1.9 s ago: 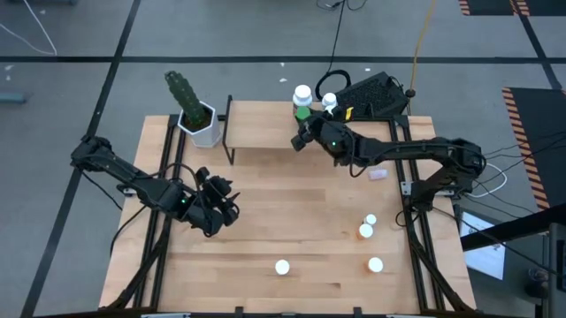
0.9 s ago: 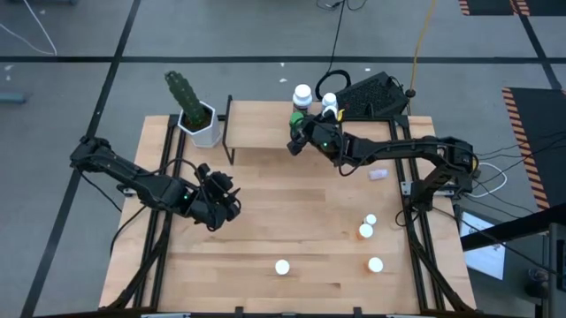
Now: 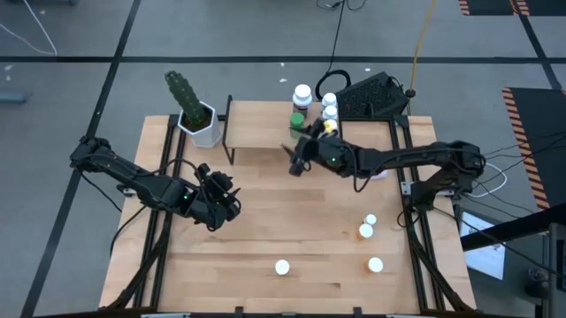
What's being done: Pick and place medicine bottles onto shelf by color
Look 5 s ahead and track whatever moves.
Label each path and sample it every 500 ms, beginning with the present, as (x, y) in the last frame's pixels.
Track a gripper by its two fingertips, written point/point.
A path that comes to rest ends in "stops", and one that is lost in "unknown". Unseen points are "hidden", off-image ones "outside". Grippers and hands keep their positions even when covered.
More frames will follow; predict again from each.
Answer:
orange pill bottle with white cap: (282, 267) (282, 267) (282, 267) (282, 267) (282, 267) (282, 267) (282, 267) (281, 266) (281, 248) (289, 170) (295, 145)
robot's left gripper: (233, 177)/(240, 187) (233, 177)/(240, 187) (233, 177)/(240, 187) (233, 177)/(240, 187) (233, 175)/(240, 186) (241, 168)/(247, 178) stops
robot's right gripper: (282, 143)/(291, 127) (283, 141)/(288, 132) (289, 132)/(293, 126) (290, 129)/(294, 123) (280, 195)/(279, 181) (286, 259)/(274, 240) (284, 277)/(271, 260) (285, 274)/(274, 262) (279, 259)/(272, 248) (283, 174)/(285, 160) (294, 137)/(300, 127)

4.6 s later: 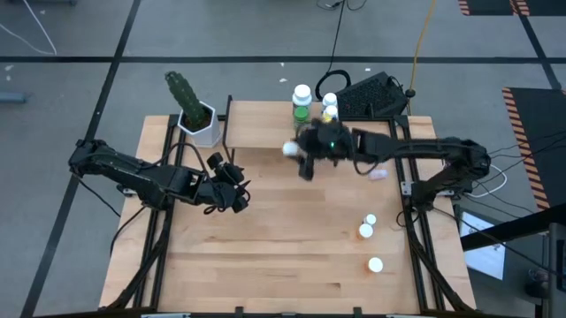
orange pill bottle with white cap: (291, 152) (295, 144) (300, 135) stops
robot's left gripper: (244, 168)/(250, 179) (244, 168)/(250, 179) (244, 166)/(250, 177) (244, 166)/(250, 176) (245, 166)/(251, 176) (262, 172)/(265, 184) (266, 168)/(269, 181) (268, 156)/(271, 168) (269, 151)/(273, 163) stops
robot's right gripper: (286, 156)/(290, 144) (295, 135)/(302, 125) (296, 135)/(302, 125) (294, 136)/(301, 124) (303, 141)/(309, 126) (347, 180)/(352, 166) (376, 208)/(381, 196) (375, 187)/(384, 177) (370, 175)/(383, 172) (373, 171)/(386, 172) (361, 176)/(374, 178)

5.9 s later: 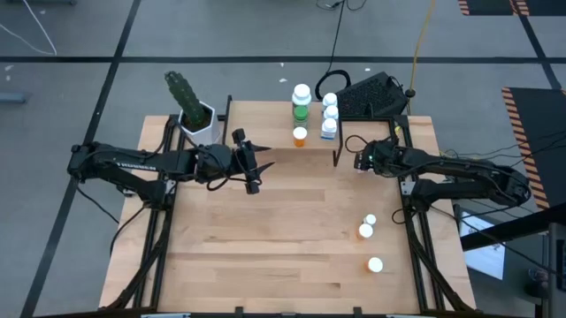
small pale pink bottle: (365, 169) (370, 179) (373, 184) hidden hidden (363, 178) (343, 187) (322, 198) (308, 208) stops
translucent bottle cap: (359, 170) (366, 183) hidden hidden hidden (365, 172) stops
robot's left gripper: (271, 148)/(274, 161) (271, 147)/(274, 160) (271, 147)/(274, 160) (270, 148)/(274, 161) (270, 148)/(274, 161) (270, 148)/(274, 161) (271, 152)/(274, 165) (298, 184)/(298, 198) (306, 199)/(305, 212) stops
robot's right gripper: (363, 163)/(375, 165) (363, 172)/(375, 172) (368, 182)/(380, 182) (373, 186)/(381, 186) (374, 184)/(381, 183) (369, 182)/(375, 180) (333, 186)/(336, 180) (324, 207)/(323, 198) (307, 211)/(306, 202) stops

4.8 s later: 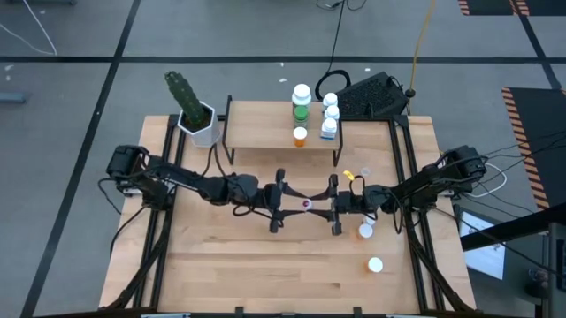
robot's right gripper: (306, 209)/(306, 200) (304, 207)/(304, 198) (304, 208)/(304, 197) (314, 198)/(317, 183) (331, 179)/(338, 167) (333, 174)/(340, 162) (340, 170)/(349, 160) (350, 170)/(360, 163) (357, 168)/(369, 163) (357, 174)/(368, 169) (357, 174)/(363, 171)

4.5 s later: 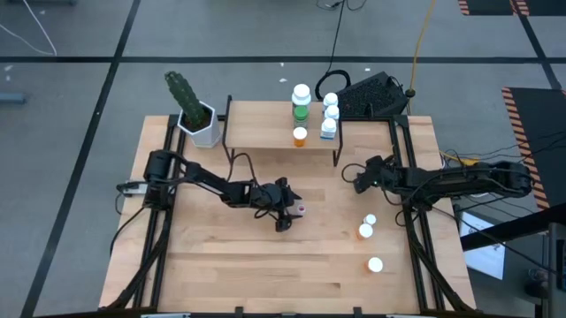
translucent bottle cap: hidden hidden hidden hidden (325, 192) (321, 199) (317, 205) stops
robot's left gripper: (301, 199)/(302, 216) (301, 196)/(301, 214) (301, 195)/(301, 214) (307, 204)/(306, 219) (316, 201)/(315, 217) (313, 189)/(314, 204) (313, 204)/(312, 214) stops
robot's right gripper: (357, 174)/(368, 169) (357, 174)/(363, 171) (338, 184)/(340, 180) (332, 193)/(332, 187) (321, 197)/(320, 190) (319, 209)/(317, 202) (313, 209)/(311, 202) stops

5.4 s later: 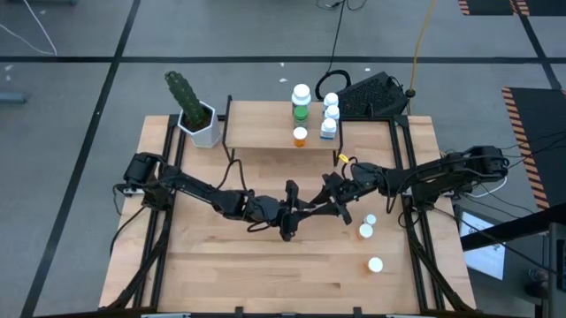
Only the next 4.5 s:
translucent bottle cap: (312, 208) (312, 207) (311, 206) (301, 204) (285, 208) (256, 276) hidden hidden hidden (276, 222)
robot's left gripper: (315, 208)/(314, 212) (314, 208)/(313, 213) (316, 202)/(316, 207) (307, 202)/(307, 207) (295, 206)/(295, 211) (259, 238)/(259, 244) (257, 263)/(256, 282) (257, 261)/(256, 281) (258, 263)/(257, 272) (278, 220)/(281, 229)
robot's right gripper: (310, 210)/(308, 204) (309, 207)/(306, 198) (316, 206)/(310, 193) (325, 224)/(322, 209) (318, 204)/(322, 192) (305, 230)/(303, 214) (300, 232)/(298, 217) (299, 229)/(297, 214) stops

